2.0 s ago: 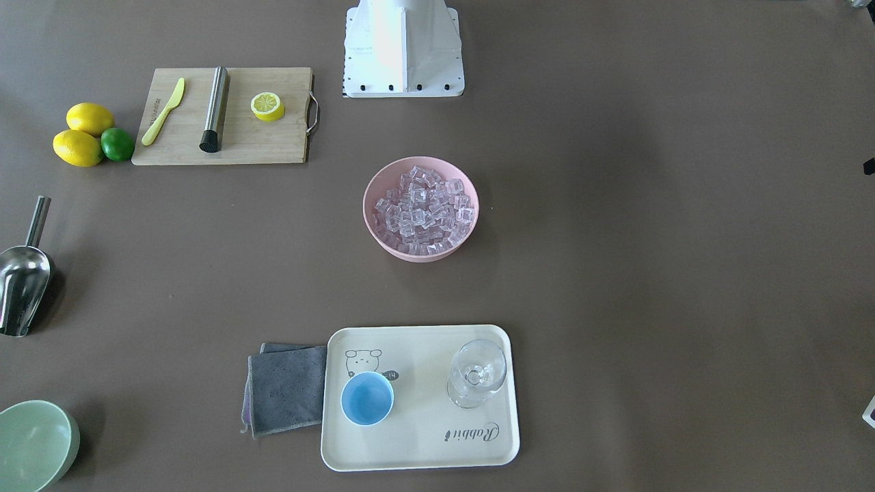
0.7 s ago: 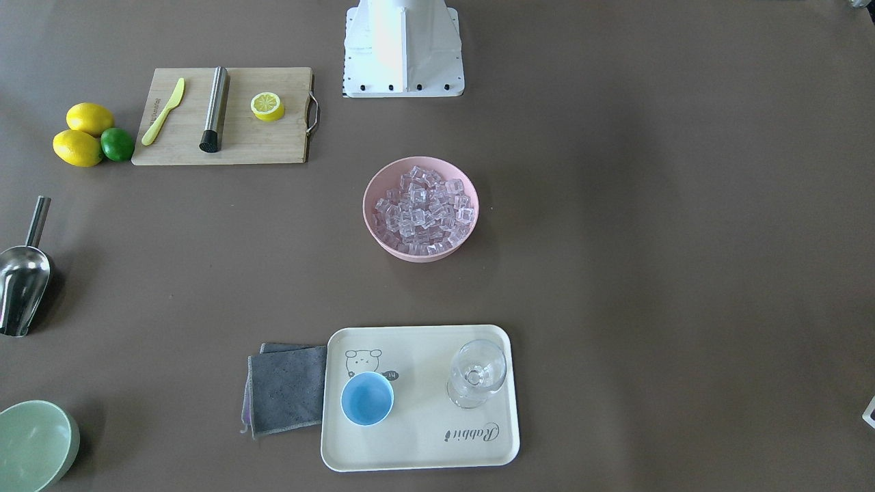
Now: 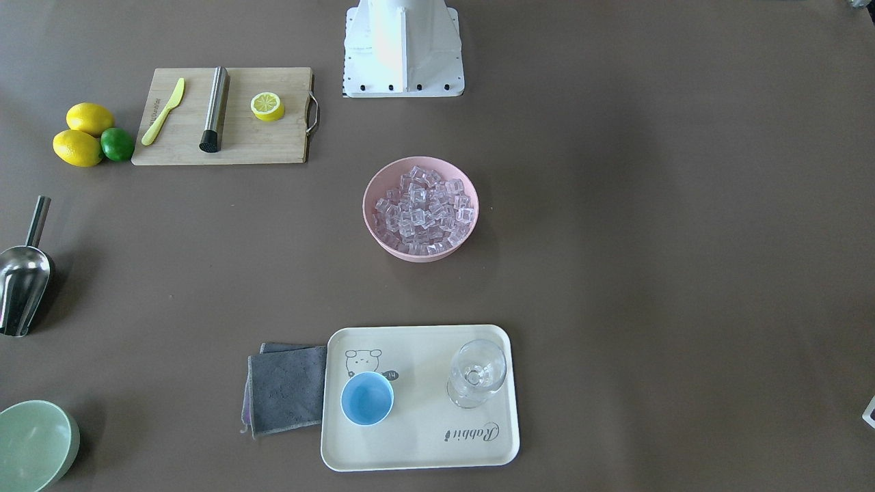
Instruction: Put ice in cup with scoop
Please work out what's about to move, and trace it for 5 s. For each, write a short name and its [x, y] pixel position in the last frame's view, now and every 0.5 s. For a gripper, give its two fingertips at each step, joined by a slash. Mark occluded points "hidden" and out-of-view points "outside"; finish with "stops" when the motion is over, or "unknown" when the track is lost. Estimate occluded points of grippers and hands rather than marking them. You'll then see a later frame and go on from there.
metal scoop: [23, 276] [23, 276] [23, 276] [23, 276] [23, 276] [23, 276] [28, 270] [32, 265] [50, 256] [75, 246] [112, 234]
robot's left gripper: outside outside [830, 220]/[781, 183] [686, 225]/[658, 179] [593, 228]/[577, 184] [576, 237]/[564, 194] [535, 233]/[527, 191] [501, 235]/[497, 196] [495, 235]/[487, 196] [479, 238]/[471, 198] [477, 238]/[469, 198]
robot's right gripper: outside outside [21, 226]/outside [55, 229]/[12, 217] [58, 222]/[13, 214] [70, 224]/[27, 215] [65, 218]/[41, 215] [61, 202]/[50, 202] [54, 191]/[41, 193] [47, 189]/[33, 195] [62, 181]/[49, 189]

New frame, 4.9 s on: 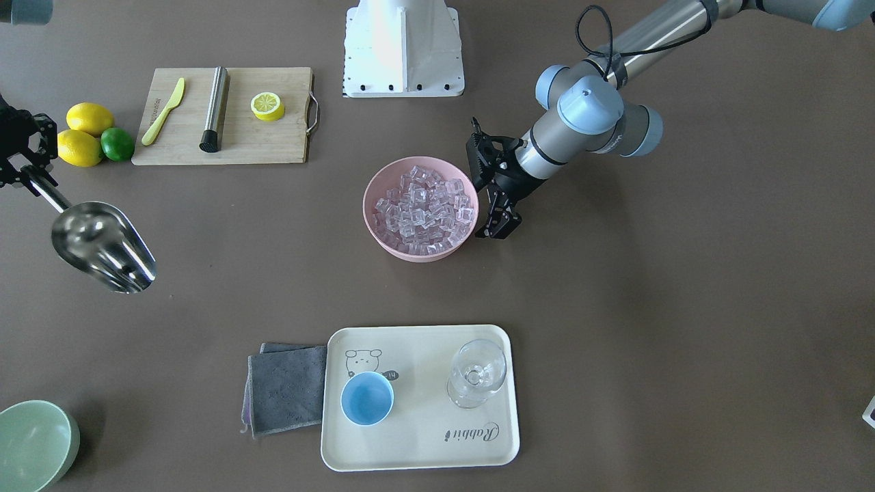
metal scoop: [94, 238] [171, 222] [248, 207] [287, 196] [316, 190] [340, 187] [357, 190] [354, 188] [358, 190] [374, 198] [383, 204]
robot's right gripper: [55, 185]/[42, 193] [116, 179]/[105, 188] [174, 176]/[166, 187] [205, 170]/[199, 181] [228, 154]/[222, 165] [269, 148]/[264, 159] [299, 152]/[296, 163] [276, 133]/[272, 145] [288, 141]/[284, 152] [311, 152]/[307, 163] [332, 161]/[329, 171]

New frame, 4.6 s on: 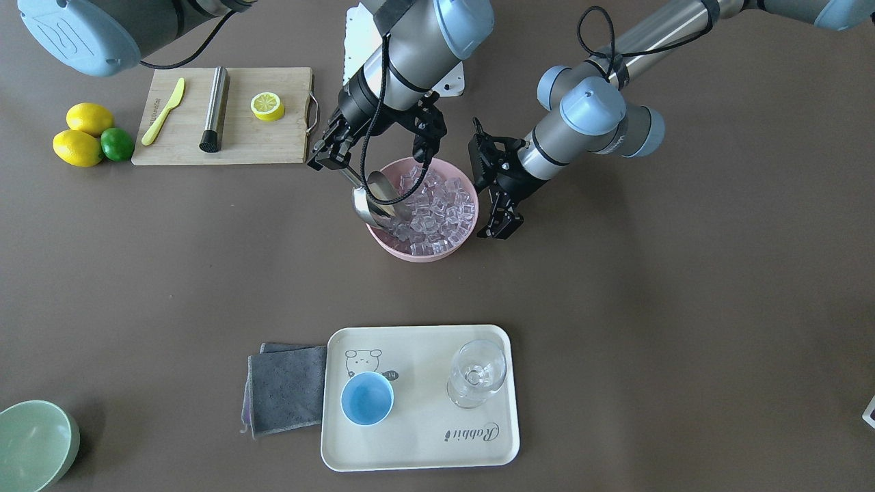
metal scoop: [377, 200] [384, 206] [392, 212] [402, 220] [403, 221] [402, 221] [403, 220] [396, 209] [385, 195] [356, 198] [281, 245]
pink bowl of ice: [421, 209] [422, 210] [424, 212] [428, 215] [428, 217] [426, 218] [421, 218] [424, 216] [429, 213] [435, 212] [439, 214]
single clear ice cube: [466, 215] [467, 217] [469, 220] [475, 225] [481, 229] [488, 233] [492, 281] [494, 303] stops
cluster of clear ice cubes: [424, 216] [430, 219] [435, 221] [448, 225] [449, 224] [449, 222] [429, 218] [412, 207] [401, 193] [370, 198] [294, 251]
robot's left gripper: [479, 238]/[471, 198] [479, 238]/[471, 198] [479, 238]/[471, 198] [479, 238]/[471, 198] [479, 239]/[471, 199] [479, 239]/[471, 199] [480, 239]/[472, 199] [480, 239]/[472, 199] [481, 240]/[472, 199] [482, 240]/[474, 200] [507, 243]/[497, 202]
robot's right gripper: [316, 155]/[313, 165] [334, 162]/[331, 172] [326, 179]/[323, 188] [332, 197]/[330, 206] [334, 209]/[332, 217] [332, 219]/[330, 227] [333, 229]/[330, 238] [343, 221]/[340, 230] [331, 194]/[329, 203] [290, 187]/[286, 197] [221, 204]/[213, 214]

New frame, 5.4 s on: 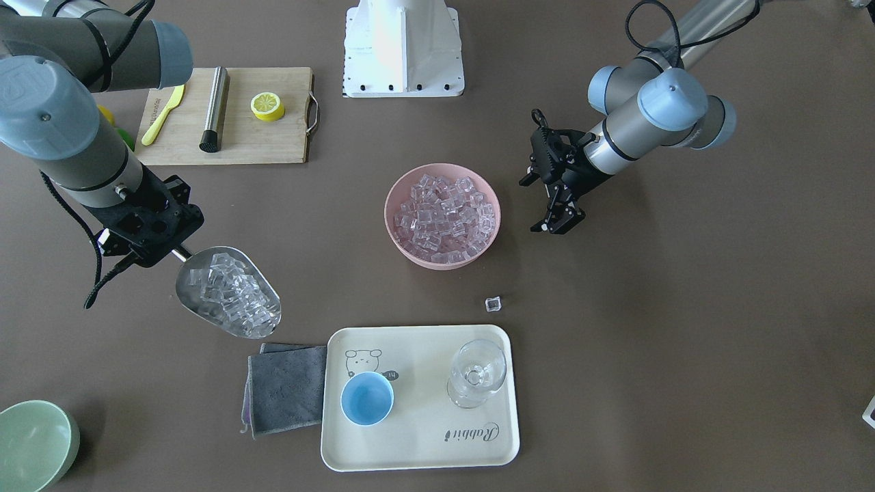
metal scoop: [219, 284] [237, 326] [255, 367] [271, 363] [284, 359] [295, 361] [305, 362] [308, 358] [308, 357] [307, 357] [275, 347]
cluster of clear ice cubes: [231, 294] [250, 334] [270, 374] [286, 371] [299, 369] [311, 371] [323, 373] [326, 370] [327, 370] [331, 374] [342, 382]
robot's left gripper: [532, 232]/[521, 190] [563, 219]/[544, 175] [623, 232]/[593, 190] [659, 233]/[617, 200] outside/[837, 196] outside outside outside outside outside outside
robot's right gripper: [178, 233]/[167, 243] [178, 286]/[166, 296] [194, 303]/[182, 314] [203, 297]/[192, 309] [211, 286]/[200, 298] [211, 286]/[201, 298] [214, 294]/[204, 306] [214, 289]/[204, 302] [208, 286]/[199, 298] [202, 288]/[193, 301] [200, 289]/[191, 302]

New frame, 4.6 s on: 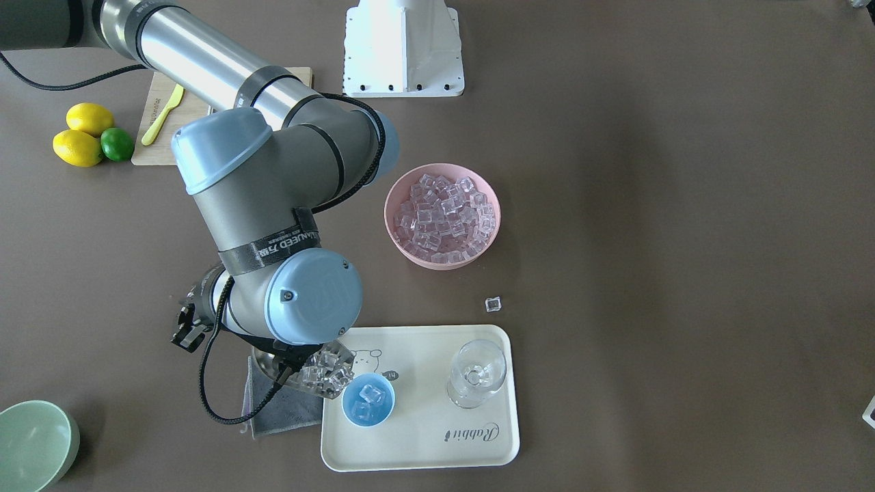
metal scoop: [306, 357] [265, 344] [224, 331] [174, 315] [33, 261] [1, 259] [1, 271] [1, 279] stops
cluster of clear ice cubes: [332, 376] [345, 384] [358, 392] [369, 399] stops
robot's right gripper: [201, 289]/[192, 302] [200, 290]/[190, 303] [197, 290]/[187, 303] [90, 249]/[76, 261] [24, 183]/[6, 186] [21, 191]/[8, 190] [23, 205]/[11, 205] [8, 205]/outside outside outside outside

